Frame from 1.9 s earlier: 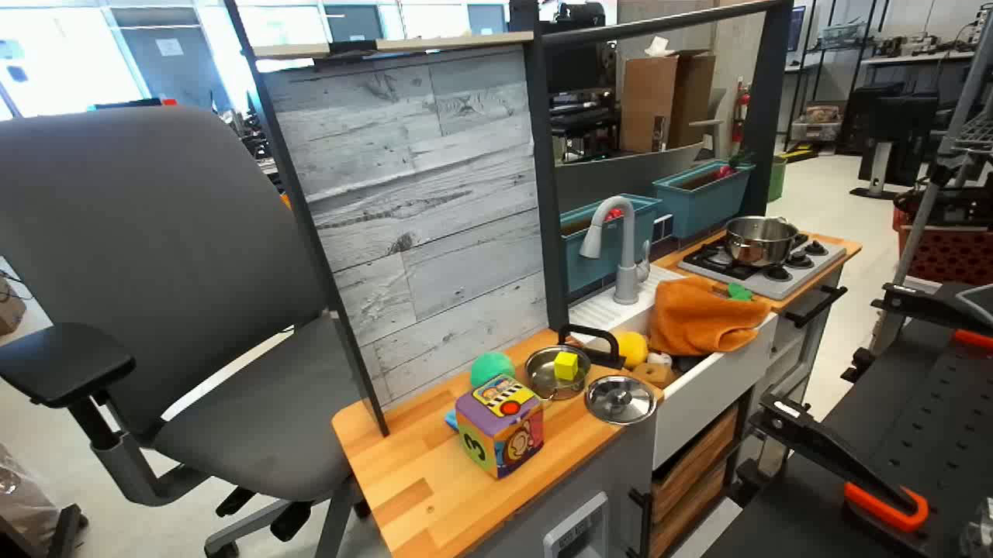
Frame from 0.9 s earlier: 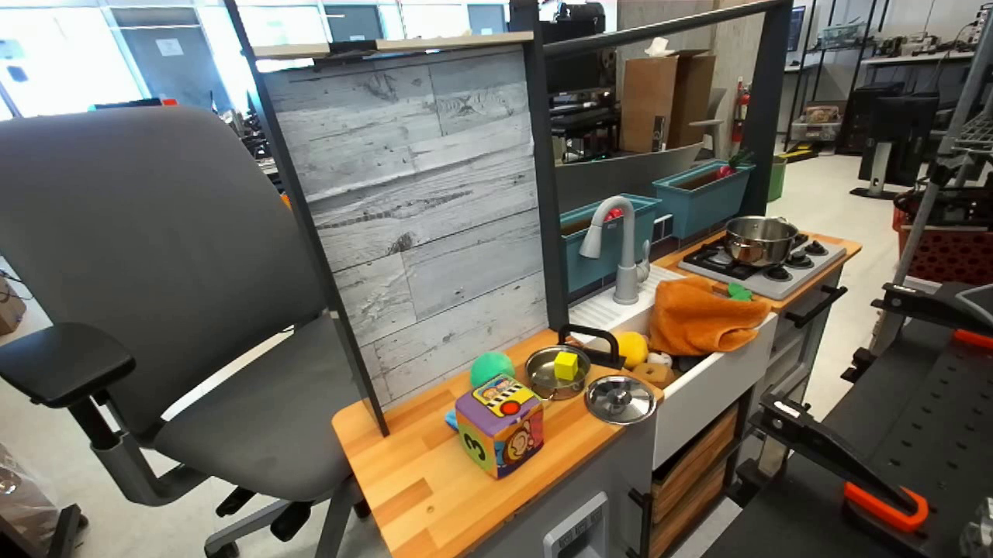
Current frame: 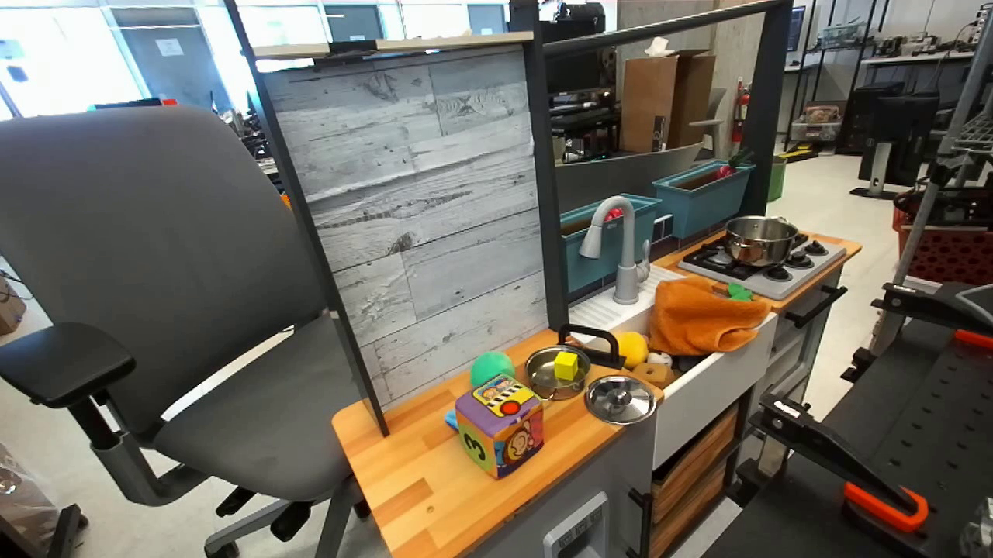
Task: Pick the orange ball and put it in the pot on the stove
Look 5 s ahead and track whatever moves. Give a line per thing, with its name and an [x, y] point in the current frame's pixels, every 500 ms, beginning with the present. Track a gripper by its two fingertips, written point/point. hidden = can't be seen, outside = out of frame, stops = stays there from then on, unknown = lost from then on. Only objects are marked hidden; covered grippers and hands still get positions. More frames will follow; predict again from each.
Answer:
gripper: outside outside outside outside outside outside outside outside/[858, 1] [793, 82]/[743, 99] [757, 173]/[712, 191] [731, 234]/[687, 248]

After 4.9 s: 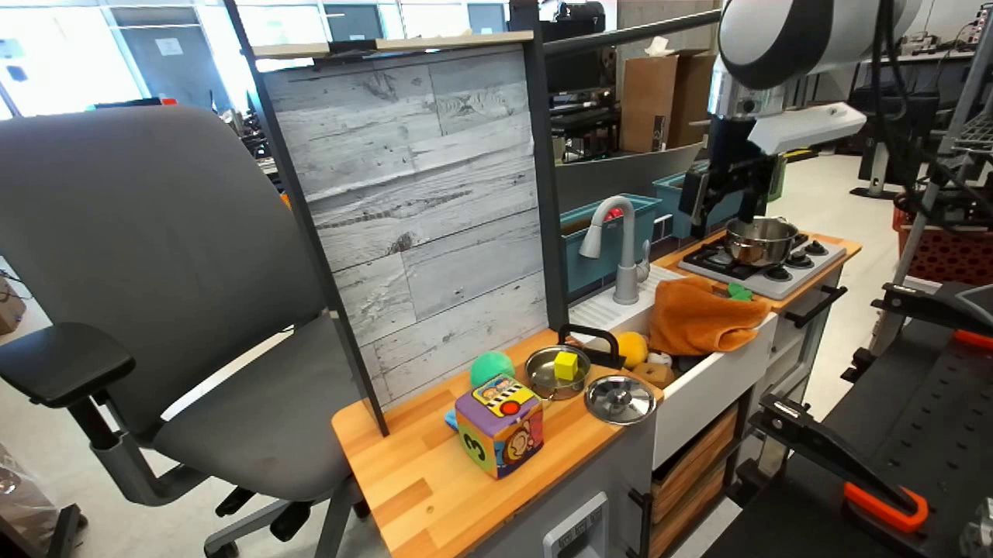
orange ball: [630, 347] [630, 347] [630, 347] [631, 347] [639, 346] [644, 334] [649, 322] [697, 280] [779, 215] [815, 160] [759, 166]
gripper: [743, 222]/[699, 238] [691, 259]/[649, 271] [657, 295]/[617, 310] [651, 323]/[613, 339] [663, 332]/[629, 347] [653, 339]/[639, 345] [654, 317]/[646, 320] [691, 287]/[683, 291] [797, 212]/[787, 214] [826, 155]/[815, 155] [768, 162]/[758, 161]

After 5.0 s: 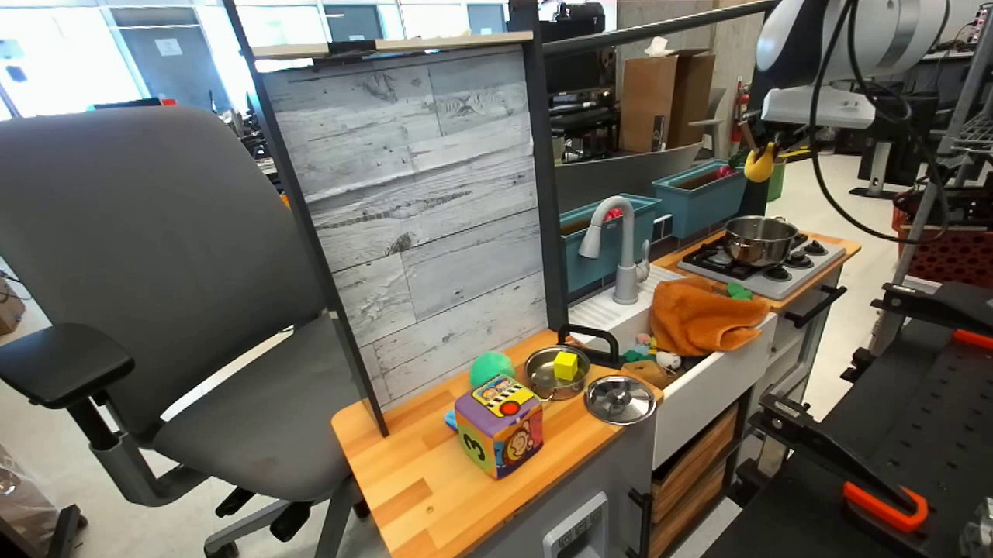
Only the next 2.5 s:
orange ball: [759, 166] [745, 185] [756, 192] [763, 231] [762, 240] [760, 240]
gripper: [768, 162]/[758, 161] [748, 185]/[738, 184] [765, 189]/[752, 188] [792, 194]/[750, 192] [802, 191]/[750, 189] [805, 192]/[752, 189]

